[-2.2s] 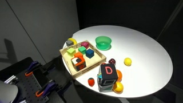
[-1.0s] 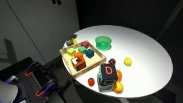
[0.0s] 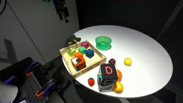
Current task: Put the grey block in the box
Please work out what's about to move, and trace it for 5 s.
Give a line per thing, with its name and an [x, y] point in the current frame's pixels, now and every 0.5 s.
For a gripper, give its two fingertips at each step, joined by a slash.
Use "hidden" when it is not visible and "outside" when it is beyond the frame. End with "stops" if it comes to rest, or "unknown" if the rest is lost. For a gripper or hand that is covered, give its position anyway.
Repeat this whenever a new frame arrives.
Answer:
gripper: [67, 23]/[62, 20] [67, 27]/[62, 24] [67, 27]/[62, 24] [68, 33]/[64, 30] [69, 36]/[64, 34] [71, 37]/[66, 34] [72, 38]/[67, 36] [73, 41]/[67, 38] [73, 42]/[68, 40] stops

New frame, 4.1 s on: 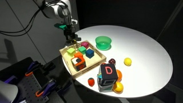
grey block: [70, 43] [70, 43] [70, 43] [70, 43] [69, 43] [68, 40] [67, 38] [70, 40] [76, 43] [79, 45] [83, 49]
gripper: [73, 42]/[68, 40] [73, 43]/[68, 40] [73, 43]/[68, 41] [72, 44]/[69, 43] [72, 43]/[69, 41] [71, 39]/[68, 38] [70, 38]/[67, 37] [72, 40]/[70, 39] [78, 43]/[75, 40] [81, 44]/[79, 41] [83, 48]/[82, 44]

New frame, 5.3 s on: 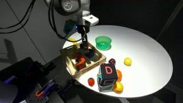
grey block: [85, 51] [88, 53] [90, 55] [90, 58] [92, 59] stops
gripper: [86, 50]/[85, 46] [91, 52]/[90, 48] [91, 54]/[91, 50] [90, 57]/[89, 52] [88, 53]/[86, 47] [80, 49]/[77, 43] [71, 45]/[67, 40] [66, 39]/[62, 35] [63, 32]/[58, 29] [59, 27]/[54, 24] [54, 24]/[50, 21]

